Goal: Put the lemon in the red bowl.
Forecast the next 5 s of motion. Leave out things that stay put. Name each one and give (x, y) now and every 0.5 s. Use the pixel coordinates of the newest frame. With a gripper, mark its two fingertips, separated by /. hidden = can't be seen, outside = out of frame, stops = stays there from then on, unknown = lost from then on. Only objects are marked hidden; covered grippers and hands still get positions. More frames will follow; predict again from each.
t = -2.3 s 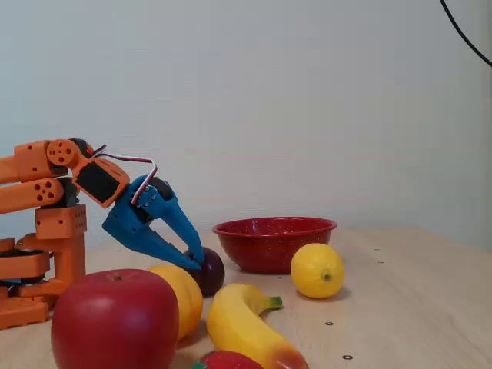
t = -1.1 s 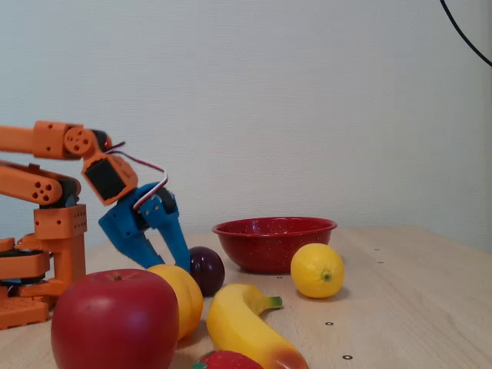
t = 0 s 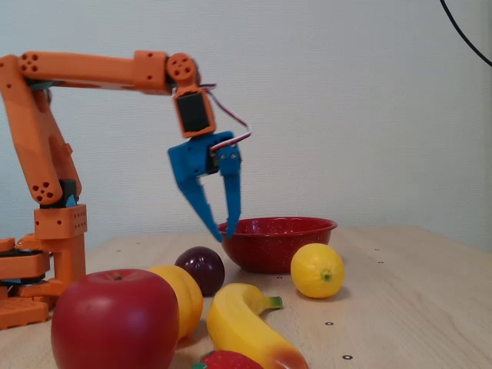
blue gripper: (220, 241)/(229, 237) (243, 230)/(293, 218) (256, 241)/(344, 210) (265, 264)/(368, 224) (271, 287)/(377, 250) (280, 296)/(384, 257) (285, 298)/(386, 260) (288, 298)/(385, 263) (287, 298)/(374, 274) (284, 298)/(356, 291) (288, 294)/(355, 288)

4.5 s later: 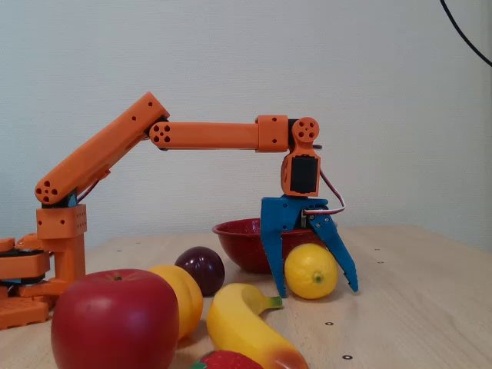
yellow lemon: (311, 271) (314, 271) (311, 264) (278, 224) (248, 171) (258, 155) (262, 194) (277, 223) (291, 241) stops
blue gripper: (284, 298)/(356, 291) (288, 294)/(355, 288) (284, 283)/(347, 278) (251, 242)/(315, 239) (226, 192)/(283, 179) (246, 179)/(287, 151) (256, 221)/(287, 188) (256, 228)/(282, 204) (253, 214)/(272, 200) (237, 176)/(242, 170) (210, 227)/(214, 220)

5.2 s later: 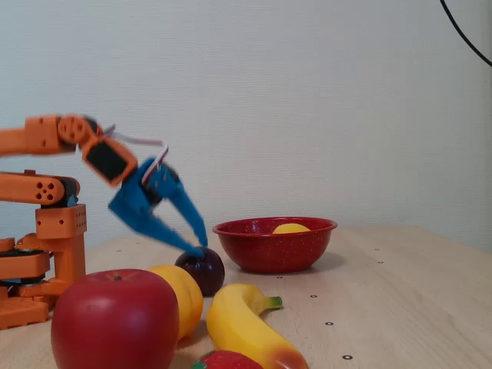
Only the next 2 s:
blue gripper: (202, 254)/(206, 247) (208, 260)/(211, 252) (199, 269)/(202, 262) stops

